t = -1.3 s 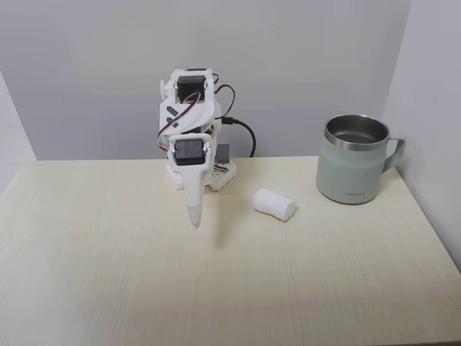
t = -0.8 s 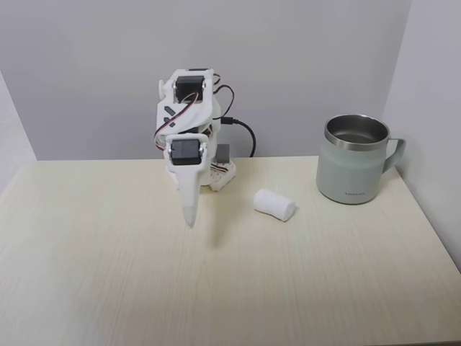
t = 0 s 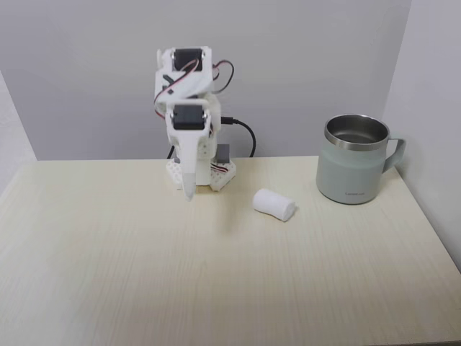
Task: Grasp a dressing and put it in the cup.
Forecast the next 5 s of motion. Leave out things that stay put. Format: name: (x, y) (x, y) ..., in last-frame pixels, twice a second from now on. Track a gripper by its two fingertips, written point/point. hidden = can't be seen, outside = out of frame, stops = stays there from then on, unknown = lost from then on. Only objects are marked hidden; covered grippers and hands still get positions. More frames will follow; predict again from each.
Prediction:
white gauze roll: (274, 205) (274, 205) (274, 205) (274, 205) (274, 205) (274, 205) (273, 199) (267, 164) (266, 129) (308, 100) (352, 103)
white robot gripper: (189, 196)/(189, 200) (197, 159)/(204, 159) (213, 151)/(256, 156) (246, 177)/(296, 162) (260, 195)/(306, 175) (262, 207)/(295, 191) (263, 210)/(286, 197) (258, 176)/(281, 166) (259, 141)/(281, 133) (304, 113)/(323, 102) (347, 115)/(366, 103)

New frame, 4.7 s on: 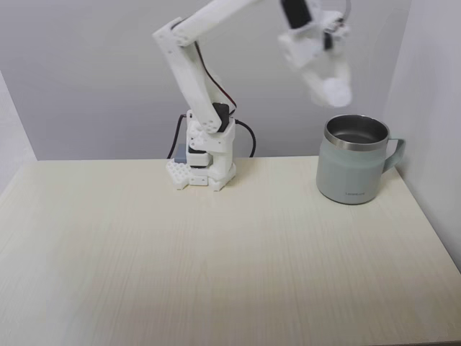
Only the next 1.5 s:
white gauze roll: (332, 92) (366, 110) hidden hidden
white robot gripper: (328, 105)/(346, 93) (360, 123)/(379, 110) (354, 115)/(384, 94) (349, 109)/(388, 81)

